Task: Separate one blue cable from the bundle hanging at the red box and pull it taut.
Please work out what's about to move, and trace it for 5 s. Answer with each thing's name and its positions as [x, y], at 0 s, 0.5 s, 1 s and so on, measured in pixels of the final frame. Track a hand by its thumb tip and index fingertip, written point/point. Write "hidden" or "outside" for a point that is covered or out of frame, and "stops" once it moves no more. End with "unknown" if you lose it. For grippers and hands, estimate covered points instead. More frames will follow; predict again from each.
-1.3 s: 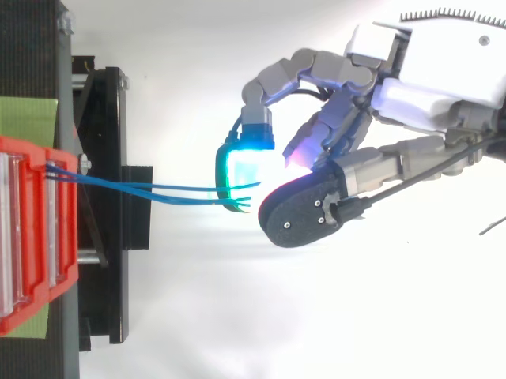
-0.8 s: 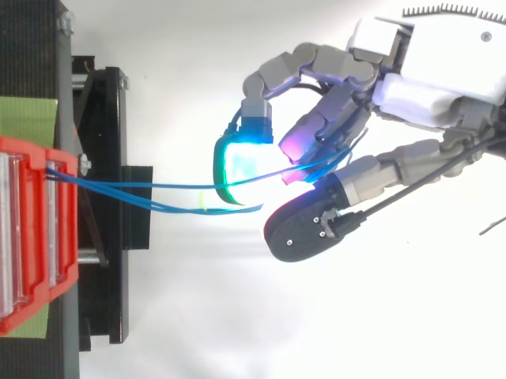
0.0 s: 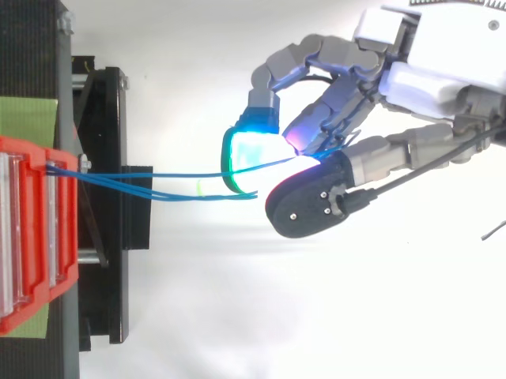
blue cable: [202, 174] [202, 176] [195, 168] [187, 166] [185, 166] [182, 167] [178, 171] [174, 186] stops
blue cable with yellow tag: [199, 197] [198, 212] [167, 201] [148, 203] [151, 201] [149, 201] [143, 193] [149, 200] stops
blue cable: [199, 199] [201, 202] [182, 204] [176, 214] [186, 210] [186, 215] stops
robot hand: [266, 212]/[247, 189] [267, 216]/[251, 188] [273, 206]/[257, 185] [267, 179]/[258, 184] [260, 179]/[257, 183] [253, 182]/[253, 186] [244, 189]/[239, 192] [235, 217]/[225, 203] stops

